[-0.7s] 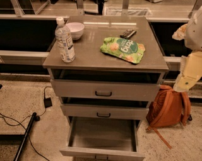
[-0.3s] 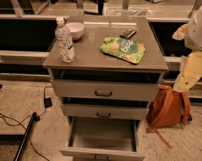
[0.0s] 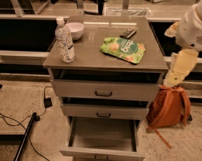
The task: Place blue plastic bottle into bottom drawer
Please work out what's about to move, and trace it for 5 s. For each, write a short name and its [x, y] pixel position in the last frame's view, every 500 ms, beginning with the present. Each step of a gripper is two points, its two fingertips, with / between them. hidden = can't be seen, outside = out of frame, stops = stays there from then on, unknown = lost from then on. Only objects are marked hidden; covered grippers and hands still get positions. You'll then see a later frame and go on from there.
clear plastic bottle: [65, 42] [65, 42] [65, 42] [65, 42] [65, 42] [65, 42] [65, 42] [62, 41] [63, 39] [71, 42] [92, 64]
robot gripper: [167, 85]/[166, 34] [135, 77]/[137, 34] [107, 73]/[110, 32] [103, 69]/[107, 29] [86, 56]/[93, 18] [70, 51]/[81, 20] [56, 46]/[66, 26] [52, 41]/[61, 28] [53, 39]/[62, 27] [61, 43]/[70, 28] [82, 66]/[90, 51]

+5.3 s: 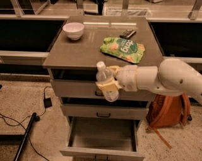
clear plastic bottle: [107, 83] [102, 87] [97, 92] [98, 100] [99, 109] [105, 119] [110, 130] [110, 130] [107, 130] stops
robot gripper: [97, 85]/[105, 69] [93, 89]/[100, 75] [89, 94]/[96, 80] [91, 103]/[97, 90] [93, 113]/[98, 100] [99, 123]/[103, 111] [105, 133]/[109, 121] [104, 133]/[108, 122] [103, 133]/[107, 123] [102, 134]/[107, 124] [103, 135]/[107, 125]

